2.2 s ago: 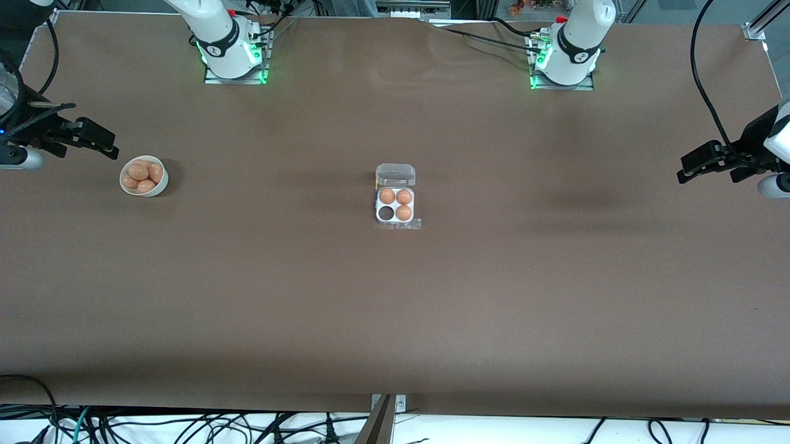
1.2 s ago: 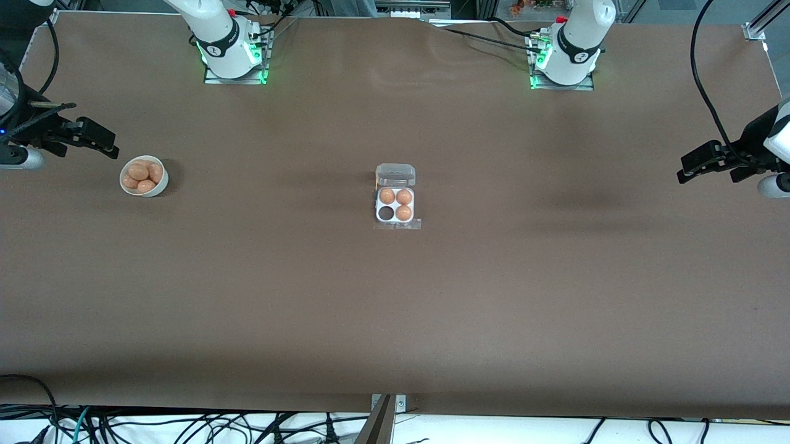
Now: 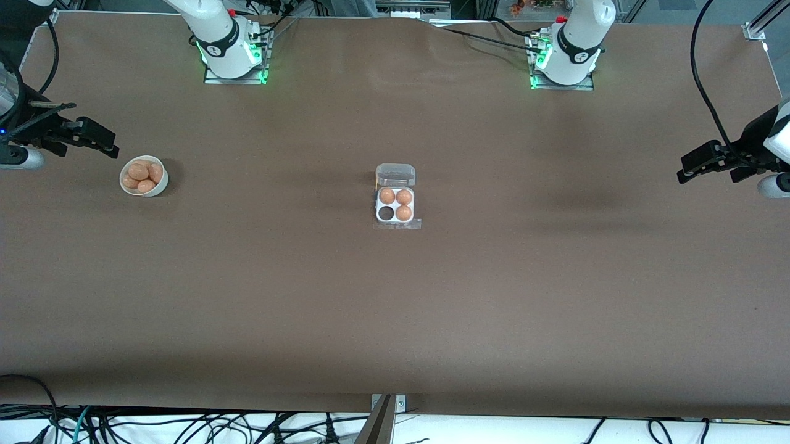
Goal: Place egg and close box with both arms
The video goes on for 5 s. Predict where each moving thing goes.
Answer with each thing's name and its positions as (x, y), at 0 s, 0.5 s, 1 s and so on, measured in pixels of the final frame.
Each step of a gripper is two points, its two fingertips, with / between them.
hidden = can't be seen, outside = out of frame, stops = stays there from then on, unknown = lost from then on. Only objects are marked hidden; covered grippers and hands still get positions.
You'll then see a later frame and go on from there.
brown egg: (138, 173) (138, 173) (138, 173) (138, 173) (138, 173) (138, 173) (138, 173) (144, 174) (170, 180) (197, 187) (250, 194)
robot's right gripper: (68, 153)/(116, 155) (73, 155)/(120, 157) (83, 167)/(124, 173) (103, 182)/(141, 188) (115, 175)/(150, 180) (115, 172)/(151, 175) (124, 171)/(151, 174) (128, 171)/(147, 173) (121, 169)/(139, 171) (144, 183)/(163, 185) (245, 195)/(262, 200)

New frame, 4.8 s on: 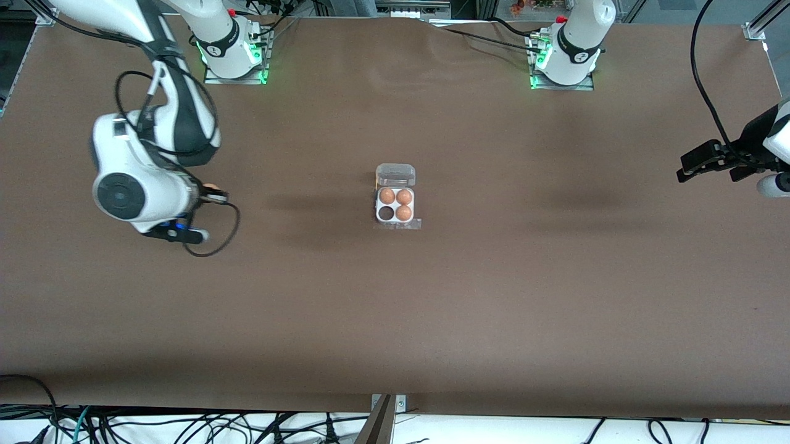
brown egg: (211, 190) (296, 198) (366, 207) (383, 212) stops
robot's left gripper: (681, 177)/(730, 176) (681, 177)/(730, 176) (681, 177)/(730, 176) (681, 177)/(730, 176) (681, 177)/(730, 176) (681, 177)/(730, 176) (681, 177)/(730, 176) (680, 177)/(729, 175) (640, 160)/(680, 162) (579, 128)/(591, 129) (475, 116)/(480, 116)
robot's right gripper: (200, 191)/(219, 195) (290, 197)/(307, 203) (352, 195)/(367, 203) (373, 204)/(387, 212) (380, 200)/(393, 208) (382, 204)/(396, 212) (376, 202)/(402, 219) (347, 219)/(373, 240) (293, 226)/(323, 244) (217, 231)/(254, 243) (125, 194)/(168, 202)

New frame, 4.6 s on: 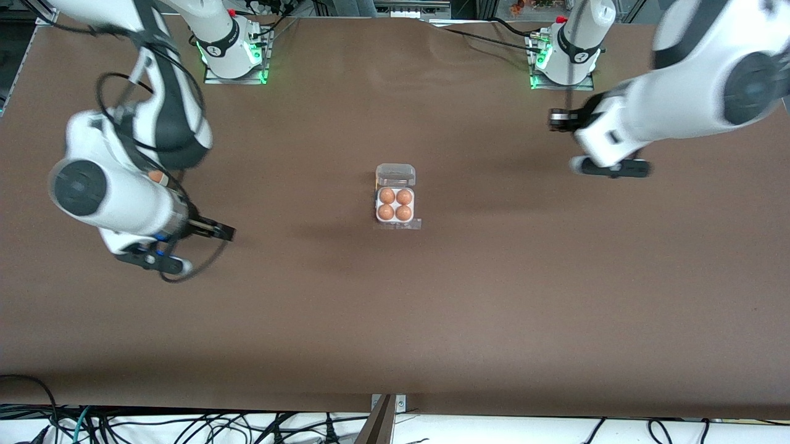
robot's left gripper: (552, 125)/(560, 125) (465, 119)/(468, 119) (423, 133)/(425, 133) (411, 140)/(413, 140) (405, 147)/(407, 148) (401, 160)/(403, 160) (403, 187)/(407, 187) (465, 227)/(492, 224) (548, 236)/(593, 223) (650, 228)/(702, 220) (693, 211)/(745, 205)
robot's right gripper: (188, 224)/(226, 234) (105, 180)/(149, 189) (65, 146)/(114, 153) (66, 150)/(115, 156) stops

